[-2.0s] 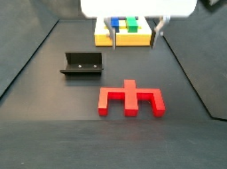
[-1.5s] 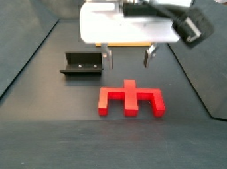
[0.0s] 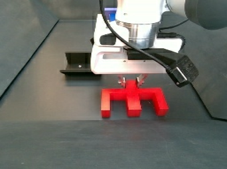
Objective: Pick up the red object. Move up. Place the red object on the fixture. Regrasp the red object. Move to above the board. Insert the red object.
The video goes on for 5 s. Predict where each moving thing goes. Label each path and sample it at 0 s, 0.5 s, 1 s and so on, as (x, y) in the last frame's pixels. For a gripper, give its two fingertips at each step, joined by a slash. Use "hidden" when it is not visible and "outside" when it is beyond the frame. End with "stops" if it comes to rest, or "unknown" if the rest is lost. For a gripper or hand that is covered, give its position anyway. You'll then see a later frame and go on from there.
red three-pronged block: (134, 98) (134, 98) (137, 99) (136, 92) (128, 75) (119, 58) (108, 49) (98, 41) (90, 35) (81, 36) (77, 42)
gripper: (123, 90)/(136, 89) (122, 88)/(135, 88) (126, 91)/(138, 91) (127, 83)/(141, 82) (121, 71)/(135, 70) (108, 49)/(121, 47) (99, 36)/(111, 34) (89, 28)/(102, 27) (82, 23)/(95, 22) (74, 22)/(86, 22) (67, 28)/(79, 28)

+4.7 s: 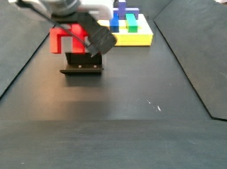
red three-pronged block: (78, 37) (78, 45) (79, 52) (79, 57) stops
gripper: (71, 25)/(84, 25) (69, 32)/(80, 32) (72, 40)/(84, 41) (69, 44)/(90, 45) (64, 35)/(90, 36) (64, 35)/(90, 37) (65, 36)/(91, 38) (64, 36)/(91, 38) (65, 33)/(92, 35) (64, 35)/(91, 36) (67, 41)/(94, 41)

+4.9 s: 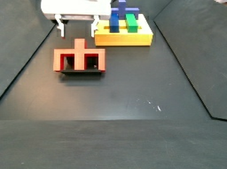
red three-pronged block: (79, 57) (79, 57) (81, 56) (80, 55) (79, 55) (77, 50) (74, 43) hidden hidden hidden hidden
gripper: (64, 38)/(92, 38) (68, 45)/(94, 45) (69, 48)/(95, 48) (75, 47)/(87, 47) (74, 46)/(86, 47) (72, 46)/(84, 46) (65, 18)/(79, 19) outside outside outside outside

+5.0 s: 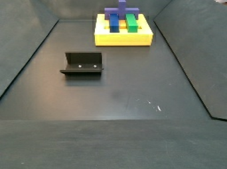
red three-pronged block: hidden hidden (125, 0) (128, 2) (126, 9) (126, 10) (125, 12) (125, 15) stops
gripper: outside outside outside outside (121, 0)/(131, 1) (120, 0)/(130, 1) outside/(128, 0) (119, 4)/(129, 5) (119, 8)/(129, 8) stops

